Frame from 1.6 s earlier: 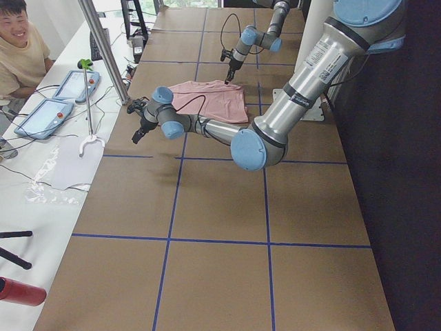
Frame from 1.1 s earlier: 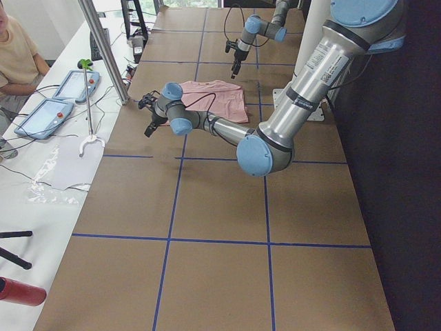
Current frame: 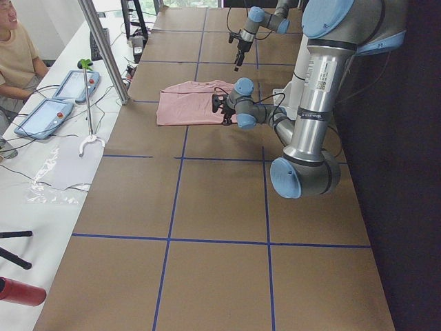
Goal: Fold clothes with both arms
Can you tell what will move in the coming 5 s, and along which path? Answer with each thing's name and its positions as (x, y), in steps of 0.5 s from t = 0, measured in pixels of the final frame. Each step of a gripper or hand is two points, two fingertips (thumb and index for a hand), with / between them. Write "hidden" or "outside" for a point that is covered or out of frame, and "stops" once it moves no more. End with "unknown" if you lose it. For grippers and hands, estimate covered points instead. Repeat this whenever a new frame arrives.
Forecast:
robot's left gripper: (223, 124)/(223, 114) (234, 125)/(233, 116) (238, 123)/(238, 115) (242, 123)/(242, 115) (244, 123)/(243, 116) (245, 123)/(245, 117) (247, 122)/(246, 117) (247, 120)/(247, 120) (247, 117)/(247, 117) stops
robot's right gripper: (236, 72)/(236, 66) (235, 72)/(235, 66) (235, 72)/(235, 66) (235, 72)/(235, 66) (235, 72)/(235, 66) (235, 72)/(235, 66) (235, 72)/(235, 66) (235, 73)/(235, 67) (234, 83)/(235, 77) (236, 88)/(238, 82) (236, 89)/(237, 84)

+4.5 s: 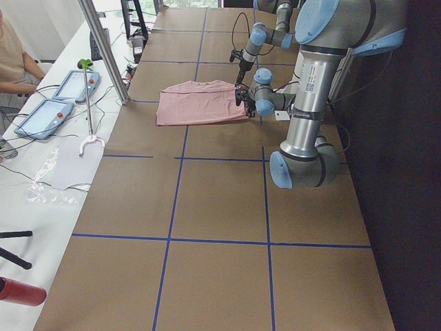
hand on the left: (37, 86)/(40, 90) (37, 86)/(40, 90) (37, 86)/(40, 89) (37, 85)/(41, 89) (37, 85)/(41, 89) (37, 85)/(41, 88) (37, 85)/(40, 89) (37, 85)/(40, 89) (35, 77)/(36, 83) (31, 63)/(29, 72) outside
robot's left gripper: (247, 115)/(247, 115) (247, 116)/(247, 115) (247, 116)/(247, 116) (247, 116)/(247, 115) (247, 116)/(247, 115) (247, 116)/(247, 115) (247, 115)/(247, 115) (247, 115)/(247, 115) (247, 116)/(247, 115) (248, 113)/(248, 113) (251, 104)/(251, 104)

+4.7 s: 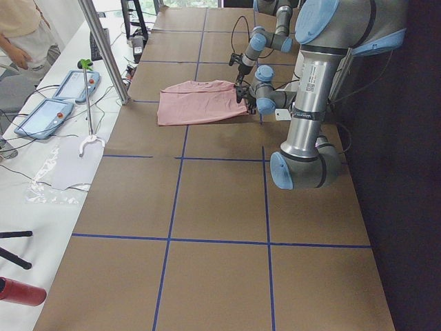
pink shirt: (203, 103) (214, 101) (225, 100) (222, 103) (217, 106) (215, 105) (213, 104) stops
hand on the left: (30, 59)/(27, 68) outside outside outside outside outside outside outside outside outside (61, 46)/(61, 52)
hand on the right: outside outside (43, 20)/(50, 19) (48, 23)/(54, 24) (56, 25)/(60, 28) (67, 19)/(71, 21) (75, 15)/(79, 17) (73, 22)/(79, 24) (72, 28)/(79, 31) (70, 24)/(78, 26) (69, 10)/(74, 12)
robot's left gripper: (248, 112)/(248, 112) (256, 96)/(256, 96) (263, 83)/(263, 83) (232, 92)/(232, 92) (208, 105)/(208, 105) (200, 118)/(200, 117) (190, 121)/(191, 119) (175, 118)/(182, 107) (157, 121)/(172, 111) (158, 172)/(172, 156) (169, 227)/(178, 204)
robot's right gripper: (235, 88)/(235, 88) (242, 76)/(242, 75) (249, 65)/(249, 64) (231, 70)/(231, 69) (211, 82)/(211, 81) (201, 89)/(201, 88) (193, 87)/(195, 82) (189, 74)/(190, 64) (195, 36)/(193, 27) (211, 12)/(208, 4) (225, 1)/outside

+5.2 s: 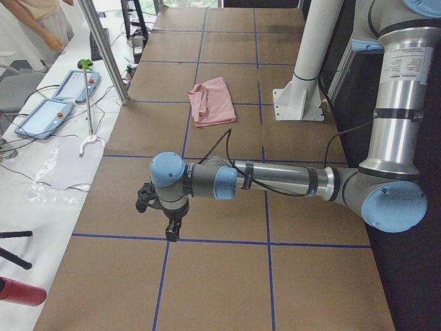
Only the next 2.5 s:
reacher tool with green handle: (89, 109) (89, 109) (89, 109) (85, 106) (71, 94) (61, 85)
hand on the left: (61, 46)/(61, 52) (71, 50)/(68, 57) (81, 54)/(76, 62) (82, 53)/(76, 62) (59, 39)/(54, 47) (44, 29)/(39, 37)
hand on the right: (68, 3)/(73, 6) (68, 10)/(74, 12) (68, 16)/(75, 18) (69, 21)/(77, 24) (74, 23)/(80, 27) (76, 25)/(82, 29)
robot's left gripper: (177, 237)/(184, 213) (182, 237)/(189, 212) (182, 238)/(189, 213) (182, 239)/(189, 215) (186, 243)/(192, 218) (188, 245)/(194, 220)

